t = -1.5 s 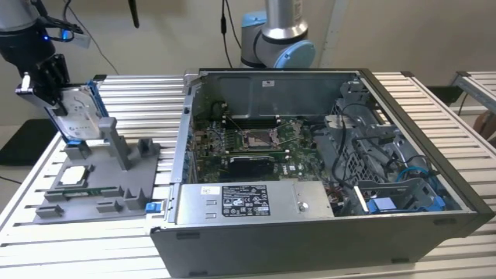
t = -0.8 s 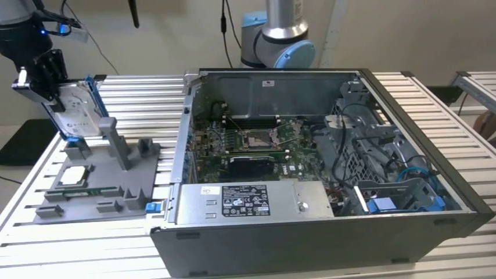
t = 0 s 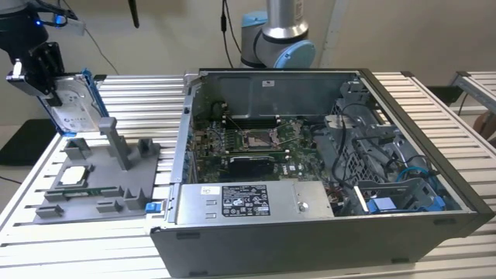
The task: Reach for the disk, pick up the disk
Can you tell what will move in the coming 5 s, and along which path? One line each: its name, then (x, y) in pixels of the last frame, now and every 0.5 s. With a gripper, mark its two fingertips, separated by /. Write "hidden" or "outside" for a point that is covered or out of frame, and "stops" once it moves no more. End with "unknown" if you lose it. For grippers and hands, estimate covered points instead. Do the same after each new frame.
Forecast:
hard disk in blue caddy: (74, 104) (72, 100) (70, 96) (68, 92) (65, 88) (63, 84) (61, 79) (58, 73) (55, 68) (52, 64) (50, 60)
gripper: (61, 108)/(61, 108) (59, 104)/(59, 104) (57, 100)/(57, 100) (55, 95)/(55, 95) (53, 92)/(53, 92) (51, 88)/(51, 88) (48, 82)/(48, 82) (45, 78)/(45, 78) (43, 73)/(43, 73) (40, 68)/(40, 68) (38, 64)/(38, 64)

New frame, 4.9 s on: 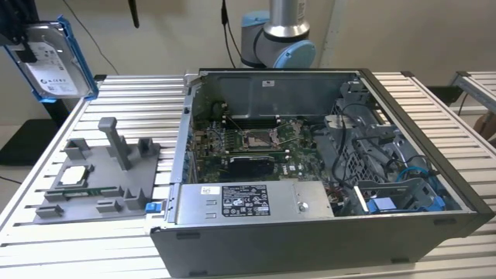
hard disk in blue caddy: (50, 61) (48, 55) (45, 50) (43, 44) (40, 37) (36, 29) (31, 20) (29, 17) (29, 16) (32, 16) (40, 16)
gripper: (39, 65)/(39, 65) (37, 62)/(37, 62) (34, 57)/(34, 57) (30, 50)/(30, 50) (25, 39)/(25, 39) (19, 28)/(19, 28) (14, 18)/(14, 18) (11, 12)/(11, 12) (11, 12)/(11, 12) (15, 12)/(15, 12) (23, 12)/(23, 12)

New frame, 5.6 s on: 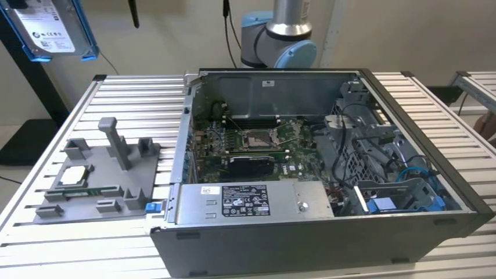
hard disk in blue caddy: (49, 16) (56, 16) (64, 16) (72, 16) (79, 16) (87, 16) (95, 16) (103, 16) (111, 16) (119, 16) (127, 16)
gripper: (34, 12)/(34, 12) (43, 12)/(43, 12) (52, 12)/(52, 12) (60, 12)/(60, 12) (69, 12)/(69, 12) (78, 12)/(78, 12) (87, 12)/(87, 12) (96, 12)/(96, 12) (105, 12)/(105, 12) (113, 12)/(113, 12) (122, 12)/(122, 12)

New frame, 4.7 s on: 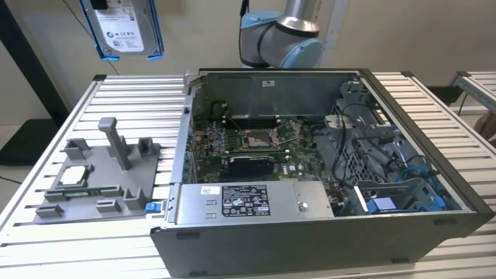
hard disk in blue caddy: (122, 16) (131, 16) (139, 16) (148, 16) (157, 16) (166, 16) (177, 16) (190, 16) (203, 16) (216, 17) (230, 18)
gripper: (117, 12)/(117, 12) (126, 12)/(126, 12) (136, 12)/(136, 12) (145, 12)/(145, 12) (154, 12)/(154, 12) (163, 12)/(163, 12) (175, 12)/(175, 12) (190, 12)/(190, 12) (204, 12)/(204, 12) (218, 13)/(218, 13) (231, 14)/(231, 14)

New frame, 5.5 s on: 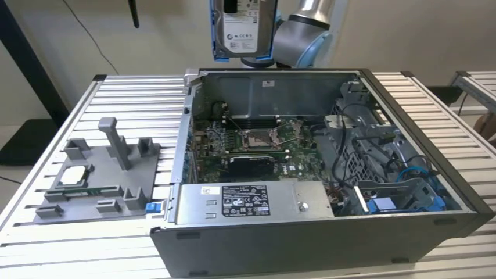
hard disk in blue caddy: (243, 19) (257, 20) (271, 21) (284, 22) (297, 24) (310, 25) (323, 27) (335, 28) (347, 29) (357, 29) (362, 29)
gripper: (245, 15)/(245, 15) (259, 16)/(259, 16) (272, 18)/(272, 18) (285, 19)/(285, 19) (298, 21)/(298, 21) (311, 22)/(311, 22) (323, 25)/(323, 25) (335, 26)/(335, 26) (347, 26)/(347, 26) (356, 26)/(356, 26) (361, 26)/(361, 26)

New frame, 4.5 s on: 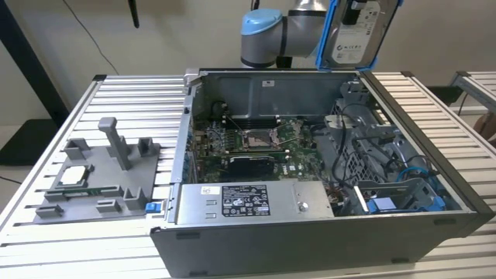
hard disk in blue caddy: (357, 29) (362, 29) (363, 29) (364, 29) (364, 29) (367, 31) (370, 33) (375, 37) (380, 40) (387, 43) (394, 47)
gripper: (356, 26)/(356, 26) (361, 26)/(361, 26) (361, 26)/(361, 26) (361, 26)/(361, 26) (362, 27)/(362, 27) (364, 29)/(364, 29) (368, 32)/(368, 32) (372, 36)/(372, 36) (377, 40)/(377, 40) (382, 45)/(382, 45) (389, 50)/(389, 50)

